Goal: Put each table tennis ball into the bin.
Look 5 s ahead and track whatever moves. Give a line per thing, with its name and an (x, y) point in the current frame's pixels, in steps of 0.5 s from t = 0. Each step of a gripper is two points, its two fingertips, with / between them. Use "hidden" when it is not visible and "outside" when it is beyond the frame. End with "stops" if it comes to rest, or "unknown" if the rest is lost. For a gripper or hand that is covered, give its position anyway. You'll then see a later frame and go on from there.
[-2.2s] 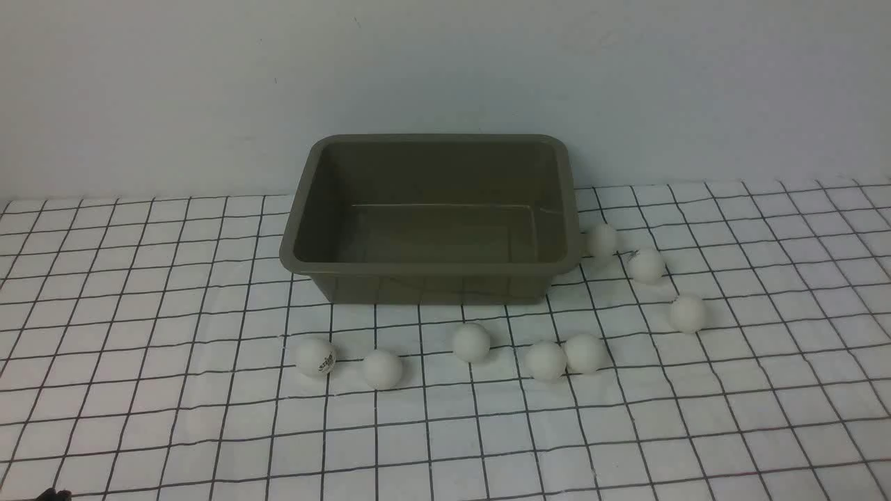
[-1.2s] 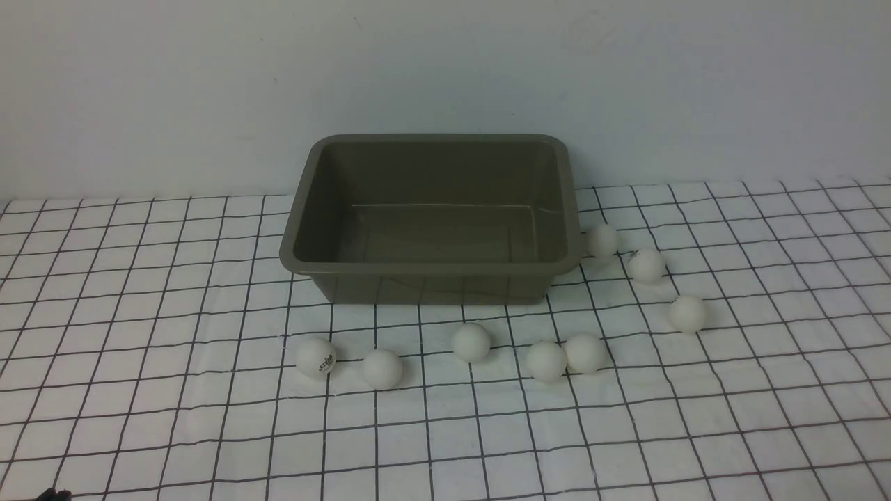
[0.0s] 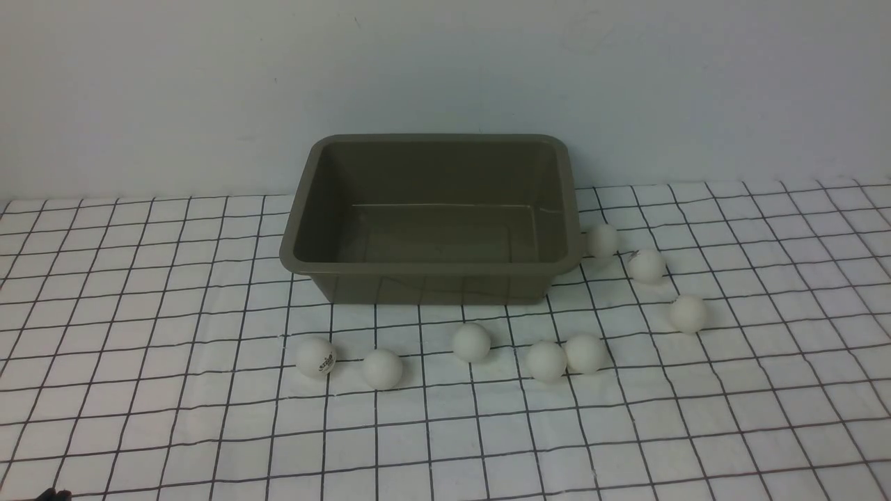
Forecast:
robot's right gripper: outside outside outside (738, 373)/(738, 373) (766, 341)/(766, 340) (735, 294)/(750, 287) (682, 318)/(743, 288) (688, 307)/(749, 290) (667, 313)/(722, 301) (656, 311)/(709, 300) (667, 313)/(703, 305)

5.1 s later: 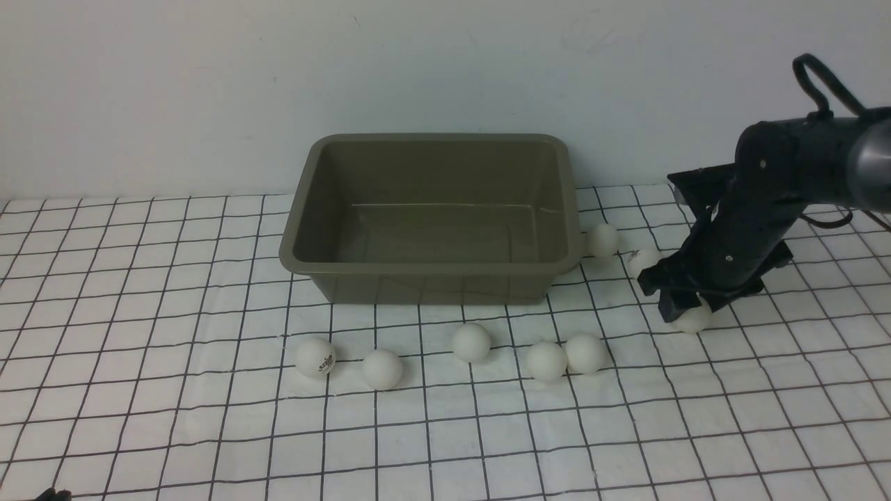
white table tennis ball: (691, 313) (669, 242) (532, 175) hidden hidden (421, 274) (400, 273) hidden hidden hidden (388, 273)
white table tennis ball: (646, 266) (646, 266) (646, 266) (646, 266) (646, 266) (646, 266) (646, 266) (646, 266) (636, 255) (587, 201) (517, 181)
robot's right gripper: (669, 313)/(702, 305) (666, 261)/(701, 254) (515, 170)/(548, 160) (467, 222)/(510, 210) (610, 153)/(658, 138) (632, 192)/(679, 183) (633, 246)/(678, 235) (629, 269)/(673, 258) (630, 269)/(663, 260) (630, 218)/(661, 209) (485, 201)/(514, 187)

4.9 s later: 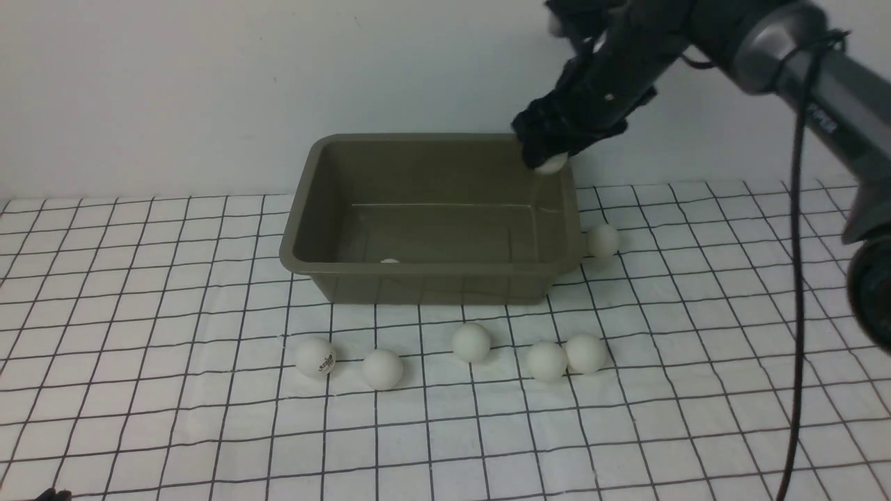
white table tennis ball: (548, 157) (502, 225) (477, 237) (447, 221) (425, 220) (424, 229) (425, 232) (429, 229) (439, 227) (452, 226) (458, 224)
white table tennis ball: (601, 241) (601, 241) (601, 241) (601, 241) (601, 241) (601, 241) (601, 241) (602, 241) (603, 241) (606, 241) (616, 218)
robot's right gripper: (503, 179)/(533, 167) (481, 226)/(516, 209) (499, 174)/(540, 152) (620, 167)/(666, 154) (600, 214)/(642, 204) (588, 246)/(628, 237) (587, 247)/(624, 238) (590, 245)/(616, 238) (591, 246)/(617, 240) (596, 246)/(622, 239) (607, 222)/(634, 214)

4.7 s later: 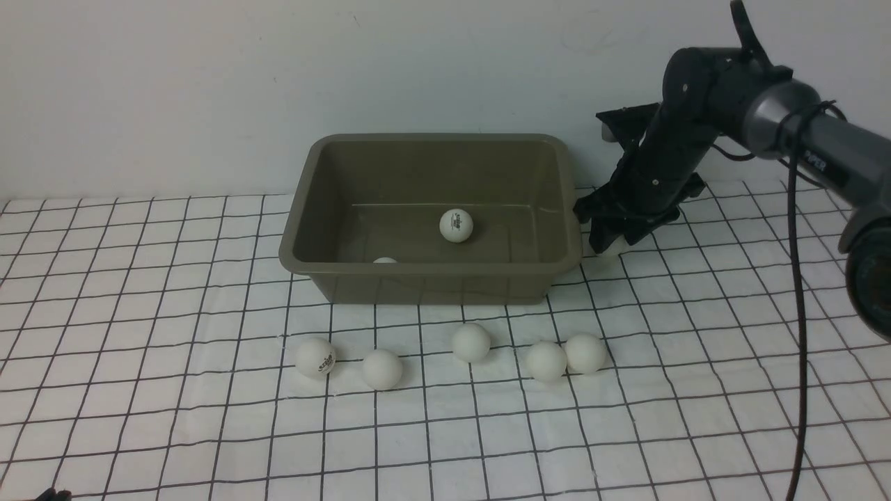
white table tennis ball: (455, 225) (459, 223) (459, 221) (459, 221) (459, 221) (452, 217) (444, 222) (435, 229) stops
white table tennis ball: (607, 241) (622, 203) (606, 127) (504, 205) (504, 257) (485, 235) (475, 226) (467, 221) (462, 218) stops
robot's right gripper: (596, 245)/(622, 239) (609, 187)/(637, 179) (549, 140)/(577, 134) (495, 220)/(521, 209) (493, 232)/(524, 219) (530, 112)/(571, 97) (638, 155)/(686, 136) (632, 287)/(671, 262) (611, 335)/(639, 304) (593, 350)/(615, 317) (587, 363)/(606, 329)

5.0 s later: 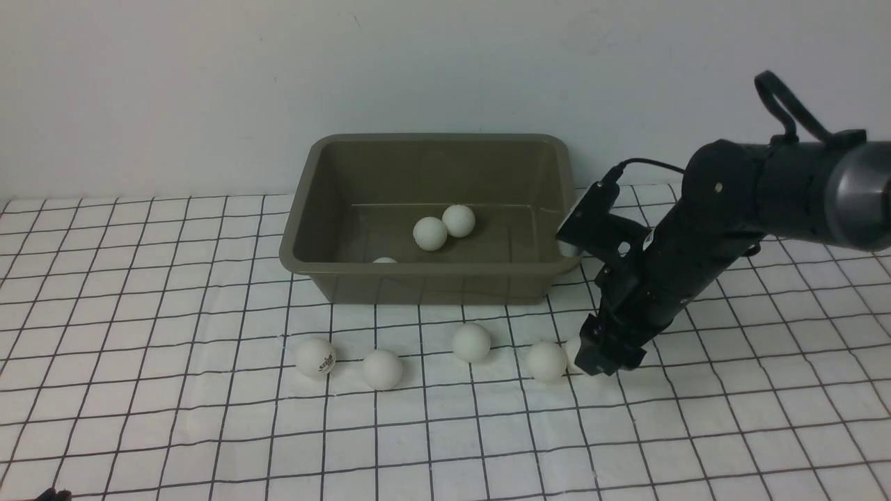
white table tennis ball: (585, 354) (585, 354) (585, 354) (585, 354) (577, 295) (565, 197) hidden hidden (500, 244) (485, 221) (482, 222)
robot's right gripper: (587, 363)/(606, 329) (583, 370)/(602, 336) (581, 362)/(599, 328) (581, 365)/(597, 336) (591, 365)/(605, 337) (605, 211)/(626, 181) (506, 215)/(530, 192) (502, 216)/(528, 193) (494, 156)/(523, 132) (562, 162)/(594, 139) (580, 287)/(610, 265)

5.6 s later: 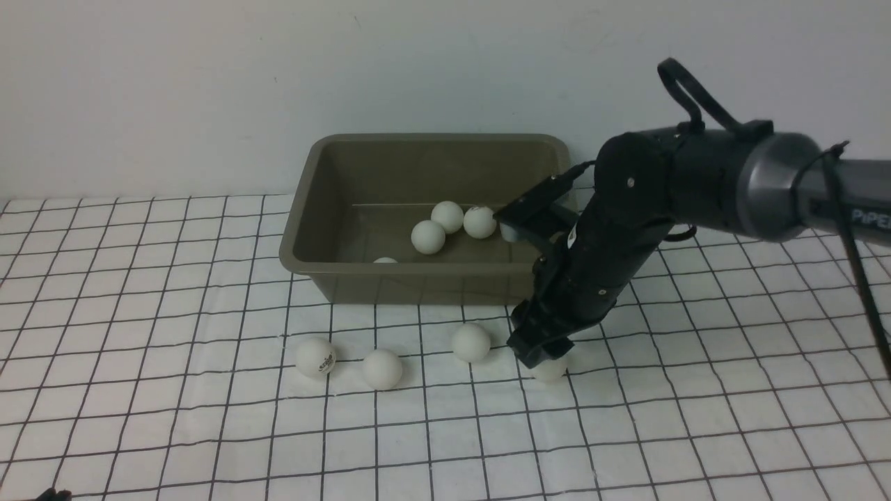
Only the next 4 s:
white table tennis ball: (546, 362) (546, 362) (545, 333) (544, 262) hidden hidden hidden hidden (521, 235)
robot's right gripper: (527, 354)/(553, 329) (531, 364)/(557, 339) (538, 379)/(562, 356) (527, 282)/(555, 259) (497, 205)/(521, 179) (493, 219)/(516, 194) (486, 222)/(512, 195) (489, 151)/(522, 125) (520, 66)/(539, 52)

